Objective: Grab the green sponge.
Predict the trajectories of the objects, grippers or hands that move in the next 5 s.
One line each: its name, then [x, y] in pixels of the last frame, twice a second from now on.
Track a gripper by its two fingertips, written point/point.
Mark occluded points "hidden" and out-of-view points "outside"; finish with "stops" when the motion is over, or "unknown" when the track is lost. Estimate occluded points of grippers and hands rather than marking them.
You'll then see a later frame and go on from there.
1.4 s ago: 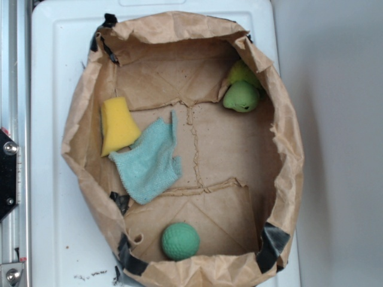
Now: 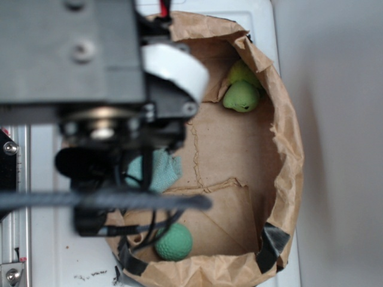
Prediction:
yellow and green sponge: hidden hidden hidden [118, 126] [118, 126] [118, 126] [117, 127] [117, 127] [121, 127] [126, 125] [132, 121]
light blue cloth: [148, 160] [148, 160] [148, 160] [148, 160] [148, 160] [148, 160] [148, 160] [148, 160] [149, 160] [152, 159] [157, 158]
black robot gripper: [102, 197]/[141, 164] [110, 185]/[148, 153] [119, 172]/[156, 142] [127, 159]/[163, 131] [119, 145]/[154, 120] [105, 134]/[139, 111] [84, 138]/[121, 112] [98, 140]/[135, 112] [109, 139]/[142, 114] [115, 135]/[141, 113] [120, 130]/[143, 109]

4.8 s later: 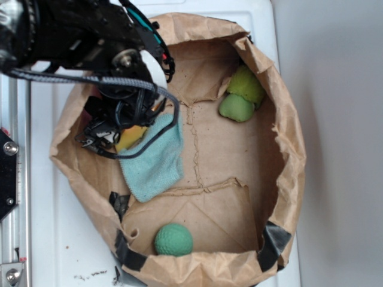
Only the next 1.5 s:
yellow and green sponge: [129, 123] [136, 114] [139, 93] [143, 72]
light blue cloth: [153, 158] [162, 159] [167, 160] [171, 161]
black robot gripper: [118, 133]/[141, 112] [123, 122]/[146, 102] [125, 99]/[149, 78] [127, 75]/[152, 54]

